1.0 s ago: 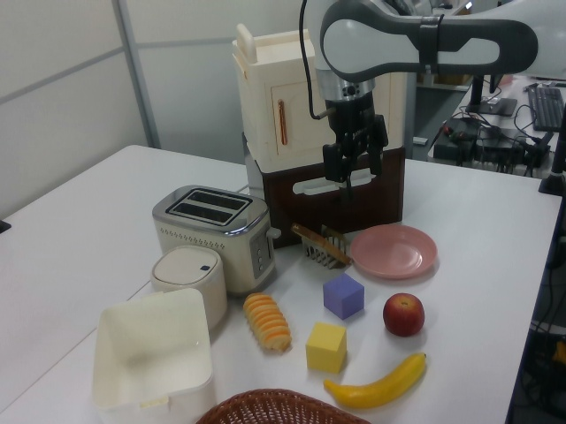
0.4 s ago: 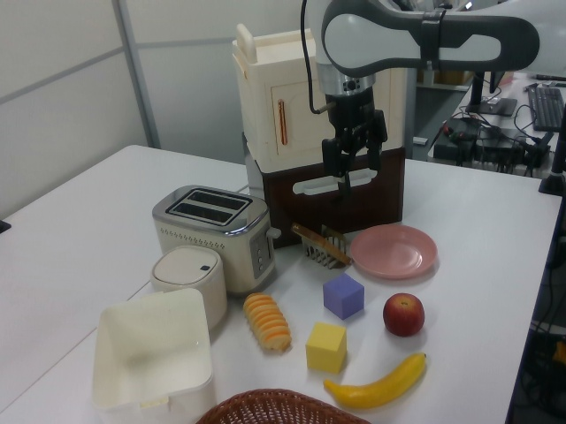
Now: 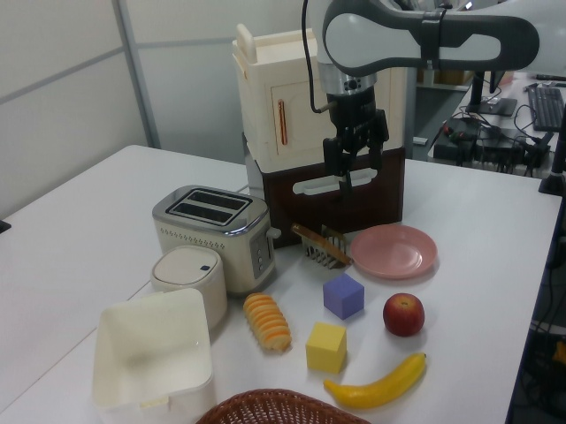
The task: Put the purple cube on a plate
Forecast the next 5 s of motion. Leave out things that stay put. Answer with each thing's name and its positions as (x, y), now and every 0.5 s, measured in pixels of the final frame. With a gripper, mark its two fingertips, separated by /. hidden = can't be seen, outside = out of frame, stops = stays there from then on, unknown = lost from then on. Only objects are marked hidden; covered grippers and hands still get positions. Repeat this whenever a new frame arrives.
gripper: (376, 169)/(348, 191) (376, 169)/(348, 191) (373, 174)/(344, 194) (361, 184)/(330, 204) (362, 234)/(335, 257) (359, 259)/(333, 283) (353, 263)/(328, 287) (350, 256)/(325, 279) (355, 262)/(325, 282) (362, 282)/(330, 302) (356, 288)/(337, 300)

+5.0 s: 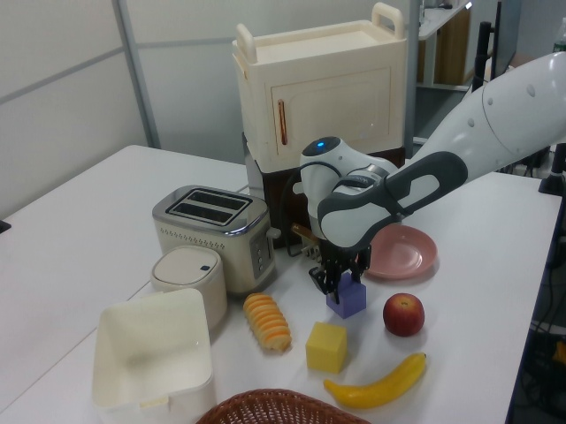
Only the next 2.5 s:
purple cube: (346, 295) (352, 266) (373, 238) (395, 231) (393, 240) (393, 243)
gripper: (356, 288)/(337, 300) (359, 266)/(340, 276) (387, 230)/(367, 238) (406, 227)/(386, 235) (411, 230)/(383, 242) (411, 226)/(378, 240)

